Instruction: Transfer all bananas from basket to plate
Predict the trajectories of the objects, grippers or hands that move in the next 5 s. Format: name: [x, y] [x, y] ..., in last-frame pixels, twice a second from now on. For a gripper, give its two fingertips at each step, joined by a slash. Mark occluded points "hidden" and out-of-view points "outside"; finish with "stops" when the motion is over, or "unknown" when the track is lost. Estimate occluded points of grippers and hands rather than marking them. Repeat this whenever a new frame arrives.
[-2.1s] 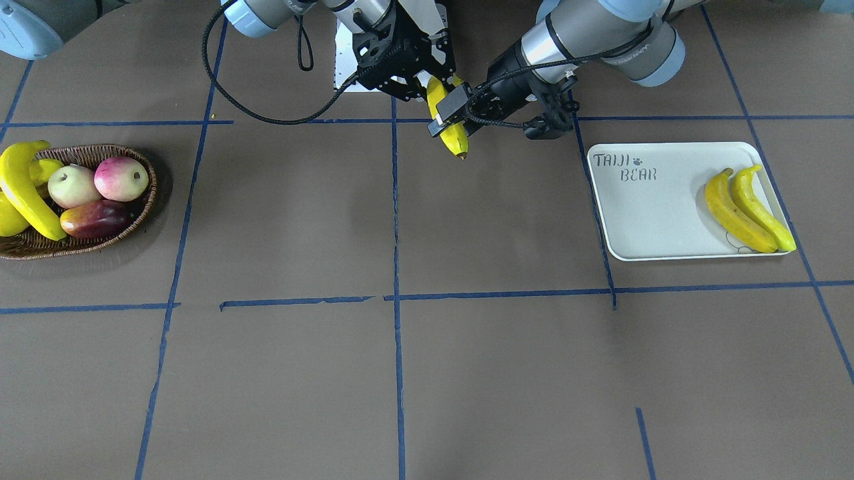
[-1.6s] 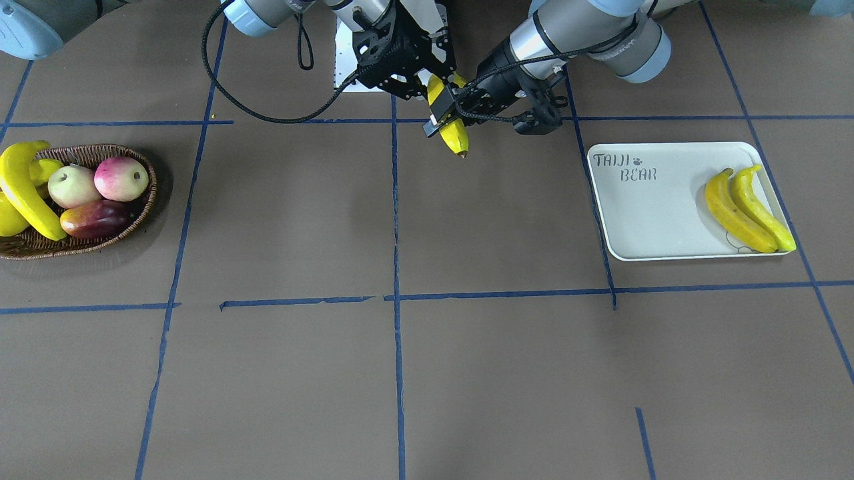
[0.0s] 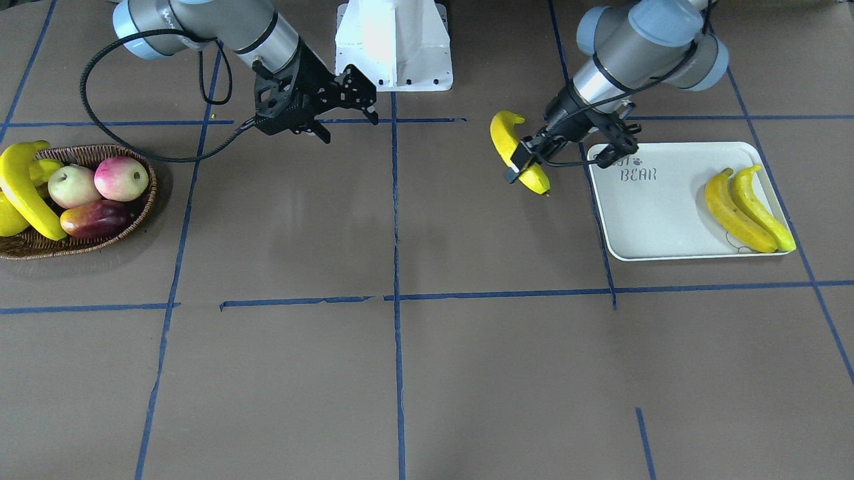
slender yellow banana: [516, 153] [602, 174] [685, 195] [695, 205] [700, 210] stops
robot's left gripper: [520, 177]/[511, 180] [631, 199]/[625, 206] [695, 213]/[689, 222] [721, 215]/[710, 230] [745, 202]/[727, 227] [705, 181]/[683, 198] [677, 176]/[652, 189] stops
robot's right gripper: [373, 123]/[329, 140] [305, 151]/[255, 161] [267, 156]/[215, 168] [267, 155]/[216, 168] [262, 154]/[210, 167] [209, 146]/[156, 160] [132, 142]/[77, 160] [57, 148]/[2, 170] [30, 141]/outside [28, 146]/outside [25, 161]/outside

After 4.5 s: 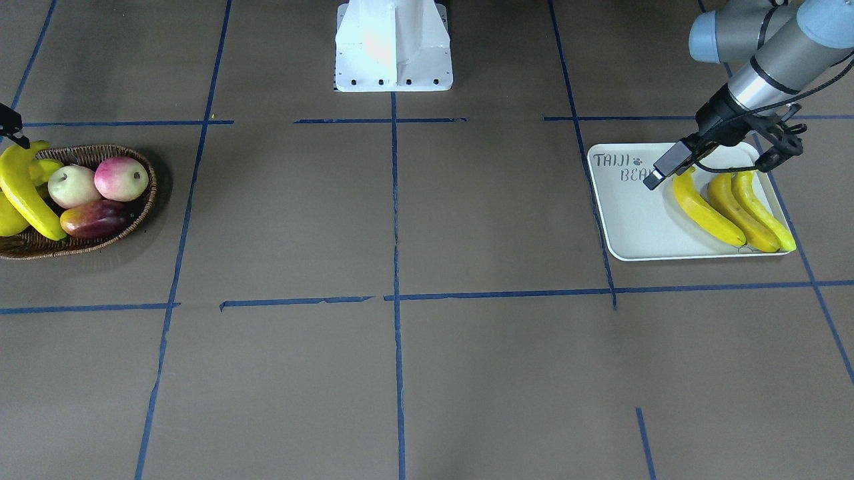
large yellow banana: [25, 191] [25, 191] [25, 191] [27, 191] [30, 192] [34, 190] [43, 183] [82, 185] [121, 188] [220, 183] [326, 176]
dark red mango: [96, 219] [96, 219] [96, 219] [97, 218] [99, 218] [102, 216] [112, 212] stops
robot's left gripper: [673, 174]/[647, 187] [673, 173]/[647, 186] [672, 172]/[646, 184] [671, 168]/[645, 180] [671, 167]/[645, 179] [671, 167]/[645, 179] [670, 168]/[644, 179] [652, 167]/[624, 175] [596, 164]/[564, 164] [532, 147]/[501, 147] [483, 135]/[453, 143]
robot's right gripper: [28, 146]/outside [25, 161]/outside [35, 165]/outside [42, 165]/[8, 176] [45, 167]/[17, 176] [45, 168]/[24, 176] [46, 159]/[25, 167] [47, 152]/[27, 164] [117, 159]/[99, 171] [222, 160]/[205, 170] [333, 146]/[316, 157]

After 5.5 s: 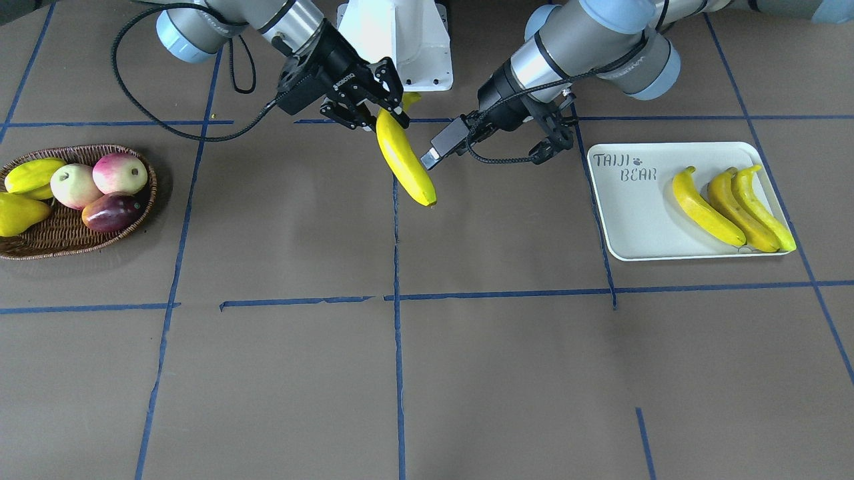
large yellow banana: [403, 155] [412, 147] [422, 139] [425, 137] [426, 137] [427, 137] [482, 163] [542, 191] [599, 196] [655, 200] [675, 206]
robot's left gripper: [454, 152]/[425, 165] [453, 160]/[424, 173] [451, 160]/[422, 175] [448, 159]/[420, 171] [438, 162]/[424, 169] [440, 164]/[428, 169] [470, 179]/[460, 186] [556, 213]/[549, 222] [641, 227]/[633, 236] [674, 222]/[666, 231] [698, 213]/[689, 221]
robot's right gripper: [408, 125]/[389, 136] [424, 114]/[406, 126] [426, 111]/[408, 125] [426, 111]/[408, 126] [426, 113]/[408, 127] [431, 97]/[398, 123] [403, 94]/[357, 121] [325, 125]/[274, 141] [238, 145]/[185, 161] [127, 150]/[67, 169] [104, 152]/[44, 171]

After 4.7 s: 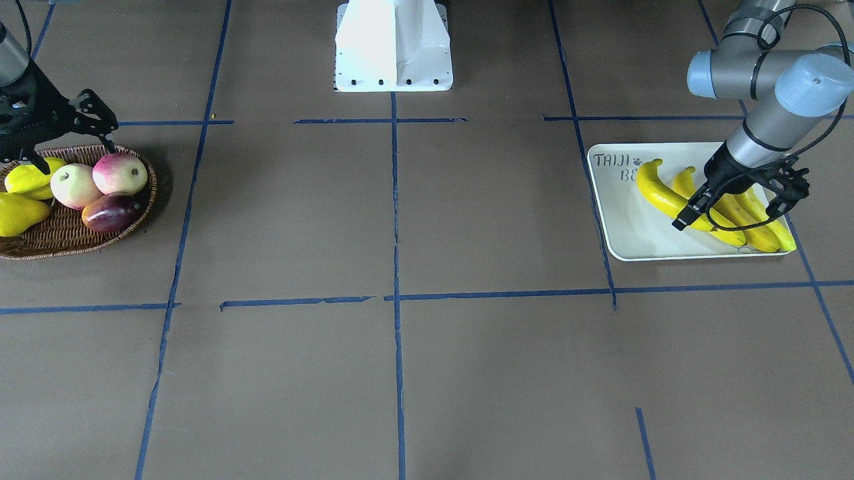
large yellow banana: [673, 201] [675, 207] [678, 214] stops
robot's left gripper: [684, 219]/[675, 228] [701, 213]/[692, 222] [724, 202]/[700, 224] [791, 181]/[758, 193] [851, 165]/[807, 167] outside/[844, 138] outside stops
robot's right gripper: [112, 151]/[52, 170] [103, 152]/[43, 171] [95, 150]/[35, 170] [46, 145]/outside outside outside outside outside stops

